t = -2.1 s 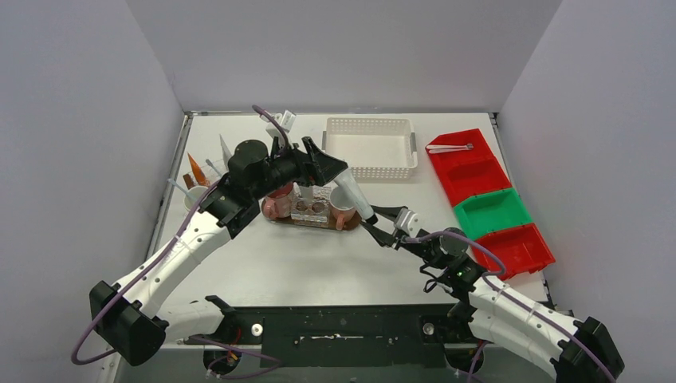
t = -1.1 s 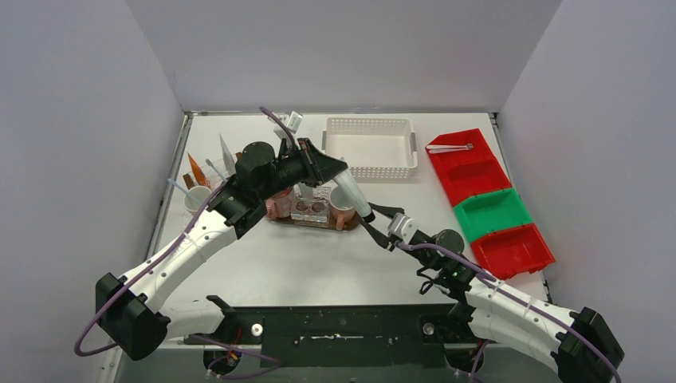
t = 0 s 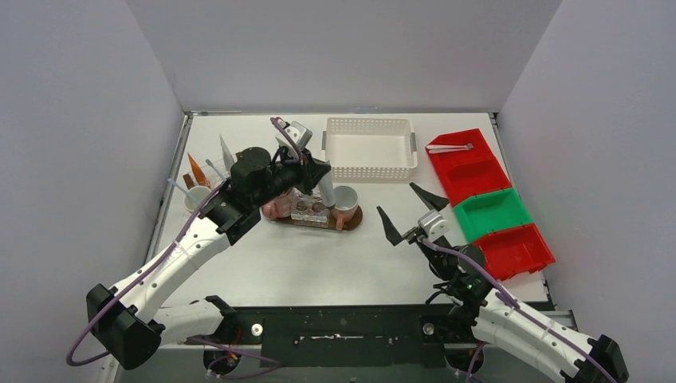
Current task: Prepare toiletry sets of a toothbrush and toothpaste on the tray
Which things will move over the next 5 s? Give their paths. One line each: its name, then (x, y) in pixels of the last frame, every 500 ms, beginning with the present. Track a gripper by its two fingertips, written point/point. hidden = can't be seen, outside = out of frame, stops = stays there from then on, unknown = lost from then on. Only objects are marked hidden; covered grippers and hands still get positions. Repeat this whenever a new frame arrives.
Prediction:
robot's left gripper: (330, 165)/(330, 165) (324, 161)/(324, 161) (327, 162)/(327, 162) (327, 162)/(327, 162) (327, 166)/(327, 166) (328, 172)/(328, 172) (327, 173)/(327, 173) (324, 170)/(327, 172) (315, 159)/(328, 167) (293, 137)/(319, 151) (252, 148)/(285, 155)
robot's right gripper: (380, 206)/(409, 185) (386, 204)/(418, 187) (390, 203)/(424, 187) (390, 203)/(424, 188) (390, 204)/(424, 188) (391, 204)/(424, 188) (391, 204)/(424, 188) (390, 205)/(424, 188) (390, 205)/(423, 188) (393, 183)/(428, 172) (407, 156)/(441, 157)

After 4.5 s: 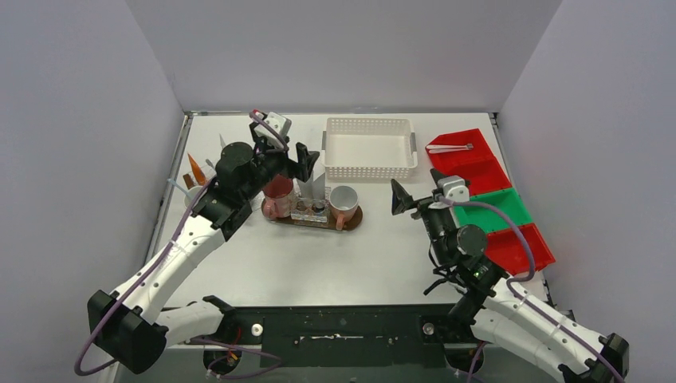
robot's left gripper: (291, 138)/(317, 151) (249, 149)/(282, 156) (230, 158)/(265, 163) (224, 159)/(260, 163) (221, 157)/(256, 161) stops
robot's right gripper: (393, 180)/(429, 171) (410, 154)/(444, 157) (433, 144)/(455, 156) (440, 141)/(449, 151) (439, 149)/(445, 158) (437, 146)/(443, 154) (440, 144)/(446, 155) (442, 150)/(445, 156) stops

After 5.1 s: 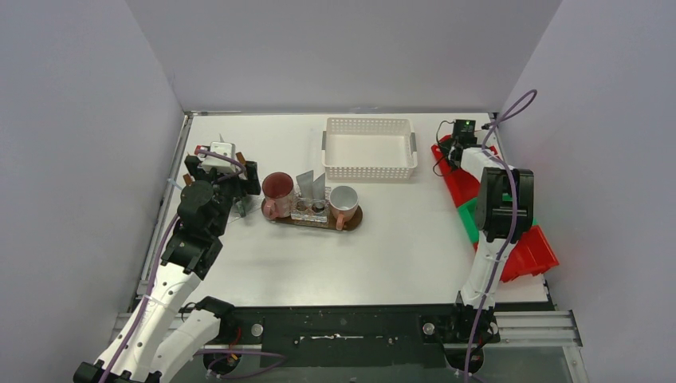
pink toothbrush: hidden (459, 149) (461, 149) (462, 145) (453, 136) (417, 139) (378, 161) (351, 194) (338, 214) (331, 228) (329, 230)
robot's left gripper: (219, 159)/(254, 162) (219, 160)/(253, 162) (218, 159)/(252, 162) (223, 158)/(258, 162) (241, 156)/(274, 168) (258, 165)/(286, 187) (273, 176)/(296, 206) (281, 191)/(298, 225) (292, 195)/(305, 229) (305, 208)/(313, 232) (314, 220)/(318, 234)
robot's right gripper: (443, 149)/(446, 154) (446, 154)/(447, 154) (450, 153)/(450, 154) (452, 154)/(452, 155) (445, 158)/(446, 158) (415, 163)/(416, 163) (391, 184)/(391, 184) (372, 213)/(372, 212) (359, 229)/(359, 228) (350, 234)/(350, 232) (349, 230)/(349, 229)

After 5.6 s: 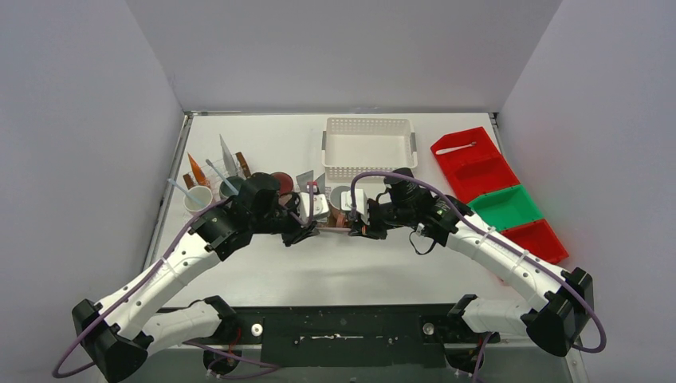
robot's left gripper: (318, 227)/(320, 232) (320, 233)/(320, 234) (306, 232)/(306, 233) (283, 223)/(283, 223) (277, 221)/(278, 221) (280, 219)/(280, 219) (282, 217)/(282, 217) (286, 215)/(287, 216) (290, 214)/(291, 214) (289, 209)/(294, 214) (281, 194)/(300, 212)
robot's right gripper: (348, 232)/(348, 230) (347, 230)/(347, 229) (343, 227)/(344, 216) (354, 225)/(361, 201) (365, 212)/(386, 185) (380, 196)/(409, 175) (382, 193)/(412, 173) (383, 193)/(413, 172) stops

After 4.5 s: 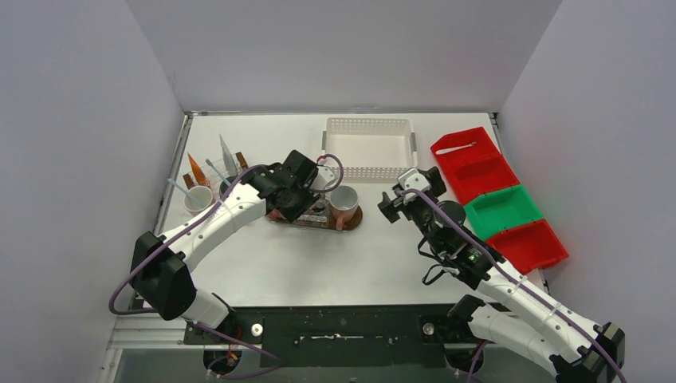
white toothbrush: (455, 148) (455, 148) hidden hidden hidden hidden hidden hidden hidden hidden (440, 145)
robot's left gripper: (289, 208)/(294, 214) (281, 192)/(300, 211) (275, 177)/(303, 195) (257, 180)/(287, 189) (246, 178)/(277, 183) (246, 178)/(276, 183) (247, 178)/(275, 182) (247, 178)/(274, 182) (245, 178)/(273, 181) (250, 175)/(280, 181) (262, 182)/(292, 192)
robot's right gripper: (384, 191)/(415, 172) (387, 189)/(418, 171) (411, 155)/(446, 154) (431, 141)/(456, 155) (441, 141)/(455, 152) (445, 146)/(452, 153) (444, 149)/(450, 155) (448, 153)/(450, 156) (456, 139)/(457, 142) (457, 148)/(459, 151) (436, 161)/(439, 163)

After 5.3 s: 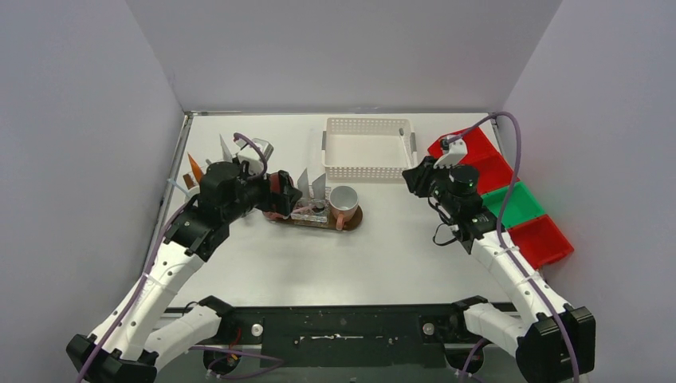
white toothbrush: (406, 151) (383, 154) (366, 163) (354, 169) (346, 185) (344, 190) (344, 180) (343, 175) (341, 176) (334, 182) (325, 190)
robot's left gripper: (273, 183)/(301, 192) (297, 181)/(323, 190) (308, 182)/(332, 189) (322, 184)/(345, 189) (302, 173)/(328, 189) (302, 180)/(326, 189) (322, 186)/(339, 186) (344, 188)/(352, 187) (353, 189)/(353, 189) (332, 186)/(333, 186) (318, 197)/(318, 197)
robot's right gripper: (406, 172)/(409, 171) (384, 178)/(387, 177) (370, 186)/(373, 184) (361, 192)/(363, 190) (355, 205)/(357, 202) (355, 206)/(357, 203) (350, 202)/(352, 199) (348, 201)/(351, 199) (348, 201)/(351, 199) (347, 203)/(362, 194) (350, 193)/(375, 183)

